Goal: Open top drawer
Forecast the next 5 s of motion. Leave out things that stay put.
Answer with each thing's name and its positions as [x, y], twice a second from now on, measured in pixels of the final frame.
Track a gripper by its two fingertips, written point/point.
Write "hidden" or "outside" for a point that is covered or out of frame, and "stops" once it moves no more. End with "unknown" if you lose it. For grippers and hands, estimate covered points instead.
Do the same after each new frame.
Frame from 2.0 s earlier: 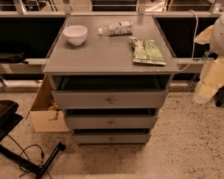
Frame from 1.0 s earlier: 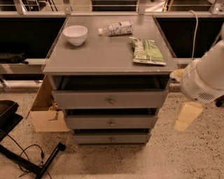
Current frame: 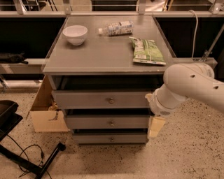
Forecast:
gray drawer with metal knob: [111, 80] [111, 80] [111, 80] [111, 80] [111, 81] [111, 83] [111, 85] [111, 87] [111, 89] [111, 91] [111, 94]
robot gripper with yellow fingers: [152, 137]/[146, 96] [149, 128]/[144, 91] [146, 118]/[142, 84] [141, 115]/[139, 86] [139, 112]/[138, 92] [139, 109]/[138, 96] [139, 106]/[139, 100] [141, 109]/[140, 103] [142, 112]/[141, 106] [143, 115]/[143, 109] [145, 119]/[144, 113]

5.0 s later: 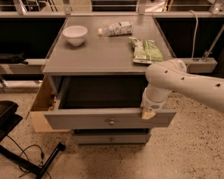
gray drawer with metal knob: [111, 94] [111, 94] [111, 94] [111, 94] [111, 94] [111, 95] [111, 99] [111, 103] [111, 107] [111, 113] [111, 116]
robot gripper with yellow fingers: [145, 119]/[144, 113] [145, 119]/[144, 112] [145, 119]/[144, 112] [148, 131]/[142, 102] [148, 133]/[142, 101] [146, 131]/[143, 109] [145, 129]/[144, 121] [145, 133]/[144, 124] [147, 137]/[146, 130] [149, 145]/[148, 138] [150, 149]/[149, 142]

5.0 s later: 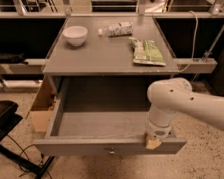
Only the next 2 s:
robot gripper with yellow fingers: [150, 149]/[149, 142] [151, 153]/[150, 146] [151, 155]/[149, 144] [152, 161]/[149, 138] [156, 172]/[148, 127]

